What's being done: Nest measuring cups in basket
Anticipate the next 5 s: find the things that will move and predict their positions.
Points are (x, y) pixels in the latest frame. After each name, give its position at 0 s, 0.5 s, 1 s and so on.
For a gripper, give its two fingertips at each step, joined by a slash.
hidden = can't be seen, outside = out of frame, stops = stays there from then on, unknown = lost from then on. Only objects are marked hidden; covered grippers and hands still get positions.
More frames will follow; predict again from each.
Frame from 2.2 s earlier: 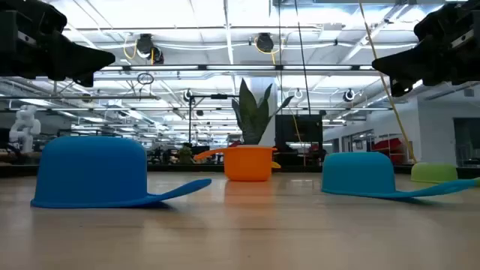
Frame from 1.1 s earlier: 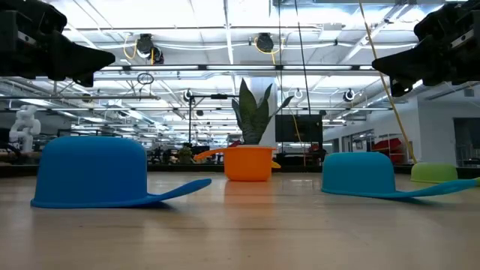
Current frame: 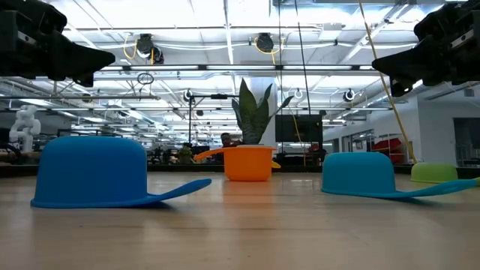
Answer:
robot's left gripper: (115, 59)/(113, 58) (115, 59)/(113, 57) (115, 59)/(113, 57) (115, 59)/(113, 57) (115, 59)/(113, 57) (115, 59)/(113, 57) (115, 59)/(113, 57) (113, 29)/(111, 26) outside outside outside
robot's right gripper: (375, 74)/(375, 74) (375, 74)/(375, 74) (375, 74)/(375, 74) (375, 74)/(375, 74) (375, 74)/(375, 74) (375, 74)/(375, 74) (375, 74)/(375, 74) (375, 73)/(375, 73) (375, 64)/(375, 64) (376, 75)/(376, 75) (370, 60)/(370, 60)

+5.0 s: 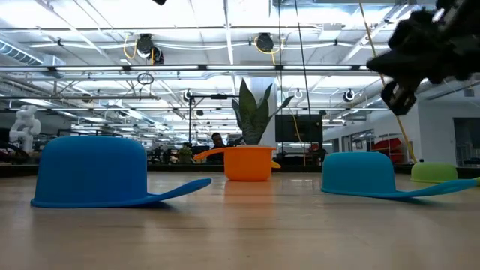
blue measuring cup: (103, 175) (103, 175) (103, 175) (104, 175) (107, 175) (106, 171) (107, 144) (109, 103) (119, 94) (129, 86) (136, 90)
robot's left gripper: outside (196, 25)/(166, 2) (200, 135)/(163, 139) (221, 168)/(176, 186) (208, 201)/(171, 224) (197, 199)/(176, 210) (197, 169)/(175, 175) (198, 100)/(178, 96) (217, 76)/(201, 68) (221, 72)/(205, 63) (221, 75)/(206, 66)
robot's right gripper: (370, 60)/(370, 60) (336, 19)/(336, 19) (332, 6)/(332, 6) (361, 35)/(361, 35) (366, 25)/(366, 25) (355, 16)/(355, 16) outside (307, 14)/(298, 13) (257, 32)/(241, 15) (226, 69)/(217, 46) (217, 65)/(217, 64)

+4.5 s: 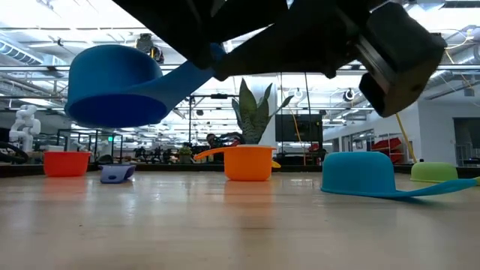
blue measuring cup: (129, 86) (136, 90) (143, 94) (165, 91) (241, 63) (282, 35) hidden hidden hidden hidden hidden
robot's left gripper: (221, 72)/(205, 63) (221, 75)/(206, 66) (232, 75)/(215, 64) outside outside outside outside outside outside outside outside
robot's right gripper: (226, 69)/(217, 46) (217, 65)/(217, 64) (218, 66)/(218, 66) (239, 64)/(239, 64) (295, 22)/(295, 22) outside outside outside outside outside outside

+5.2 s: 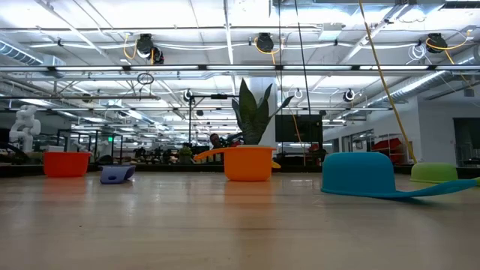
blue measuring cup: hidden hidden (238, 32) (240, 36) (243, 40) (262, 27) (290, 4) (293, 12) (287, 20) (283, 26) (282, 30)
robot's left gripper: outside (229, 51)/(229, 50) (222, 74)/(222, 74) (215, 66)/(214, 66) (225, 71)/(222, 65) (206, 50)/(202, 40) outside outside outside/(236, 25) (252, 3)/(246, 29) (251, 16)/(243, 41)
robot's right gripper: outside outside outside outside outside outside outside outside (311, 5)/(311, 5) (302, 14)/(302, 14) (303, 18)/(303, 18)

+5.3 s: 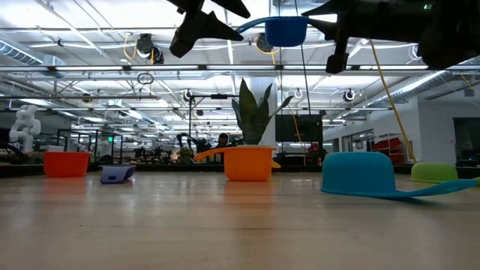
blue measuring cup: (281, 30) (280, 32) (278, 40) (263, 70) (249, 102) (242, 127) (241, 127) (238, 111) (249, 125) (251, 132) (254, 138)
orange measuring cup: (245, 163) (245, 163) (245, 163) (245, 163) (245, 162) (245, 161) (246, 163) (245, 163) (245, 163) (248, 163) (254, 164)
robot's left gripper: (250, 18)/(244, 39) (250, 18)/(247, 28) (249, 21)/(248, 22) (242, 37)/(241, 37) (222, 71)/(222, 72) (220, 93)/(220, 93) (218, 95)/(218, 96) (213, 76)/(213, 77) (228, 91)/(227, 92) (229, 101)/(228, 102) (225, 106)/(222, 120)
robot's right gripper: (303, 18)/(303, 18) (301, 22)/(301, 22) (298, 32)/(298, 39) (306, 39)/(306, 64) (321, 54)/(322, 84) (322, 52)/(323, 82) (322, 51)/(322, 82) (321, 47)/(321, 78) stops

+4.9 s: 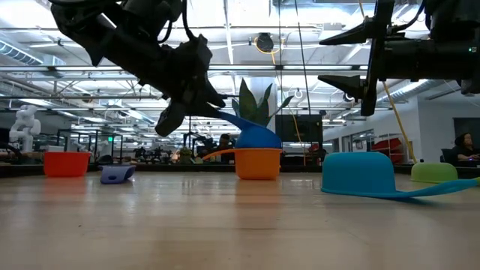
blue measuring cup: (253, 137) (254, 147) (253, 159) stops
robot's left gripper: (226, 106)/(223, 117) (218, 118)/(214, 136) (209, 139)/(209, 150) (211, 141)/(216, 146) (214, 145)/(217, 146) (222, 167)/(224, 171) (221, 170)/(222, 172) (220, 172)/(221, 173) (207, 152)/(208, 154) (143, 146)/(148, 149) (87, 141)/(93, 148)

